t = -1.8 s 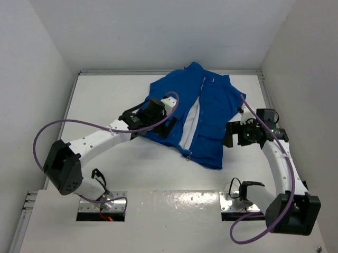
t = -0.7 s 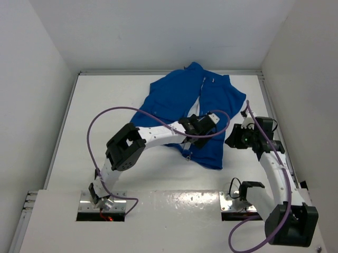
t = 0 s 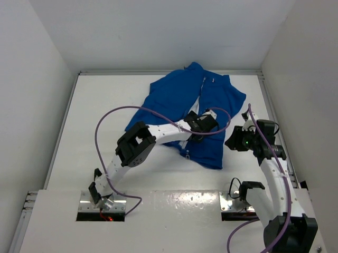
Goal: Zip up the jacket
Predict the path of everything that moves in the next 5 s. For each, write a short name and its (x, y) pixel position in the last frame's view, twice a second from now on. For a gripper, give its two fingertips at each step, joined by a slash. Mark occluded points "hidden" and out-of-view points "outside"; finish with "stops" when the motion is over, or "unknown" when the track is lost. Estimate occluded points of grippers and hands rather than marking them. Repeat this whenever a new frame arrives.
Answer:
robot's left gripper: (182, 124)/(193, 135) (159, 118)/(173, 126) (161, 123)/(166, 127) (171, 134)/(177, 139) (169, 133)/(175, 139) (169, 135)/(171, 137) (178, 131)/(178, 131) (186, 135)/(186, 135) (195, 130)/(195, 130) (201, 129)/(201, 129) (177, 140)/(177, 140)
robot's right gripper: (226, 142)/(231, 142) (224, 143)/(230, 143) (214, 145)/(220, 144) (211, 142)/(216, 142) (211, 142)/(216, 142) (210, 142)/(216, 142) (208, 142)/(214, 141) (199, 144)/(209, 143) (196, 141)/(203, 142) (196, 146)/(204, 146) (200, 150)/(210, 147)

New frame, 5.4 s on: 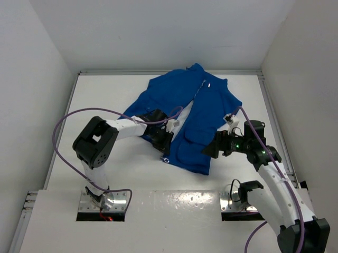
robot's left gripper: (167, 154)/(170, 155) (165, 154)/(167, 155) (174, 149)/(174, 149) (170, 154)/(170, 154) (193, 135)/(193, 135) (198, 143)/(198, 143) (200, 143)/(200, 143) (202, 142)/(202, 142) (203, 142)/(203, 142) (204, 142)/(204, 142) (197, 136)/(199, 136)
robot's right gripper: (201, 151)/(212, 147) (201, 151)/(212, 147) (202, 151)/(212, 147) (202, 151)/(212, 147) (201, 149)/(211, 145) (200, 148)/(206, 145) (199, 150)/(203, 150) (199, 149)/(200, 150) (199, 149)/(200, 150) (200, 148)/(200, 148) (202, 148)/(202, 148)

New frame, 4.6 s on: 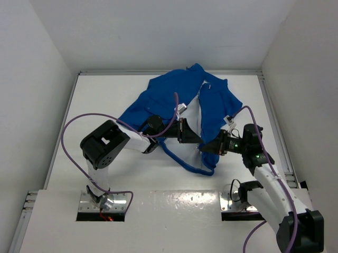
robot's left gripper: (204, 141)/(204, 141) (193, 125)/(195, 125) (156, 134)/(160, 136) (153, 138)/(163, 144) (154, 138)/(164, 144) (157, 138)/(159, 139) (141, 121)/(143, 121) (145, 125)/(145, 125) (169, 134)/(169, 134) (172, 127)/(173, 127) (157, 151)/(157, 151)
robot's right gripper: (200, 148)/(200, 148) (203, 150)/(203, 150) (207, 157)/(207, 157) (207, 157)/(207, 157) (207, 157)/(207, 157) (208, 158)/(208, 158) (215, 159)/(215, 159) (214, 154)/(214, 154) (198, 153)/(198, 153) (196, 151)/(196, 150) (198, 154)/(198, 153)

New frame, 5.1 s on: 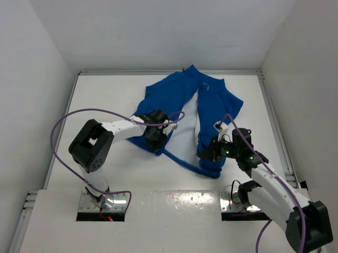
robot's left gripper: (157, 151)/(158, 152) (157, 152)/(161, 155) (160, 154)/(160, 154) (163, 129)/(163, 129) (173, 127)/(173, 127) (175, 131)/(175, 131) (176, 130)/(176, 130) (176, 129)/(176, 129) (175, 132)/(175, 132) stops
robot's right gripper: (198, 154)/(198, 154) (199, 155)/(199, 155) (199, 155)/(199, 155) (198, 155)/(198, 155) (190, 146)/(190, 146) (187, 143)/(187, 143) (185, 139)/(185, 139) (185, 142)/(185, 142) (186, 140)/(186, 140) stops

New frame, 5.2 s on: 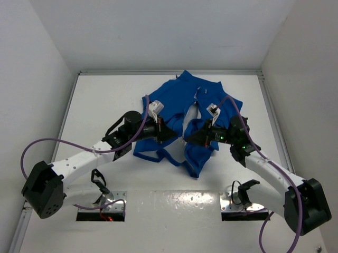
robot's left gripper: (178, 133)/(178, 133) (177, 133)/(177, 133) (177, 131)/(177, 131) (178, 132)/(178, 132) (177, 134)/(177, 134) (174, 123)/(174, 123) (176, 126)/(176, 126) (177, 127)/(177, 127) (177, 129)/(177, 129) (176, 135)/(176, 135) (177, 142)/(177, 142)

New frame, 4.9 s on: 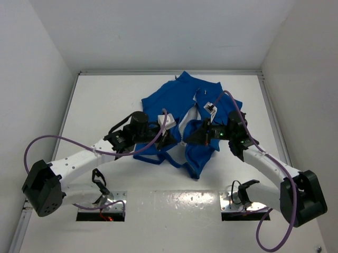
robot's left gripper: (177, 141)/(177, 141) (176, 141)/(178, 144) (177, 137)/(180, 140) (178, 137)/(178, 137) (175, 148)/(175, 148) (170, 159)/(170, 159) (164, 161)/(166, 163) (158, 156)/(161, 161) (159, 151)/(162, 158) (158, 149)/(158, 151) (163, 153)/(163, 155)
robot's right gripper: (185, 139)/(185, 139) (184, 140)/(184, 140) (184, 140)/(184, 140) (184, 139)/(184, 139) (185, 148)/(185, 147) (190, 155)/(192, 153) (199, 151)/(200, 150) (192, 152)/(194, 149) (185, 163)/(186, 161) (194, 151)/(194, 151) (189, 154)/(189, 154)

